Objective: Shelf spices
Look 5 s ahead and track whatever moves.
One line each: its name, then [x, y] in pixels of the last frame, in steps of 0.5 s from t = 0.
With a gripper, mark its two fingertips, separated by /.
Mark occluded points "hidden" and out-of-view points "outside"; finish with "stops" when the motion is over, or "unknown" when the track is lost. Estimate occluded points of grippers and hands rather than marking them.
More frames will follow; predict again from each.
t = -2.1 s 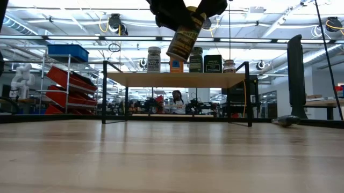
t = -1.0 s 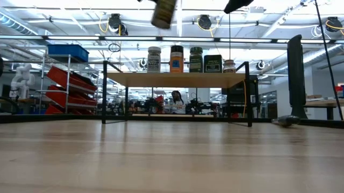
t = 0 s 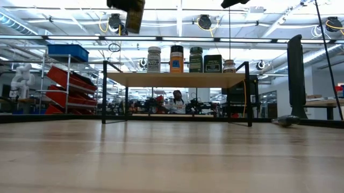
yellow-lidded spice jar: [135, 15] [137, 38] [133, 54] [133, 56] [134, 57] [135, 59] stops
robot's left gripper: [136, 13]/[139, 9] [139, 37]/[140, 32] [135, 52]/[136, 48] [134, 55]/[134, 51] [136, 57]/[135, 53] [138, 60]/[137, 55] [138, 60]/[137, 55] [131, 47]/[132, 42] [115, 25]/[115, 16] outside [104, 8]/[101, 2]
robot's right gripper: outside/[223, 6] outside/[226, 2] outside/[226, 2] outside/[226, 2] outside/[225, 2] outside/[225, 2] outside/[225, 2] outside/[225, 2] outside/[226, 2] outside/[227, 2] outside

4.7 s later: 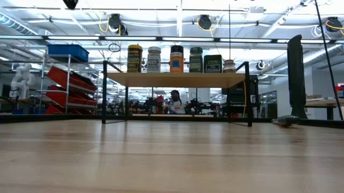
robot's left gripper: outside [104, 8]/[102, 5] [95, 24]/[95, 24] [88, 31]/[88, 31] [80, 52]/[80, 52] [79, 66]/[79, 65] [79, 65]/[79, 64] [81, 61]/[80, 61] [81, 61]/[80, 60] [83, 66]/[83, 65] [85, 55]/[84, 55]
robot's right gripper: outside outside [252, 21]/[252, 21] [266, 44]/[266, 44] [269, 65]/[269, 65] [273, 76]/[273, 76] [276, 71]/[276, 71] [277, 53]/[277, 53] [270, 59]/[270, 59] [273, 57]/[273, 57] [275, 53]/[275, 53]

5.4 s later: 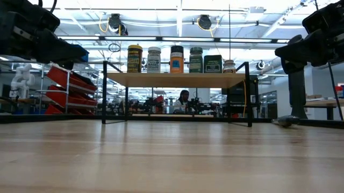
robot's left gripper: [85, 53]/[84, 53] [85, 53]/[84, 53] [85, 53]/[84, 53] [85, 53]/[84, 53] [86, 54]/[86, 54] [82, 41]/[82, 41] [81, 44]/[81, 44] stops
robot's right gripper: [275, 53]/[275, 53] [277, 43]/[277, 43] stops

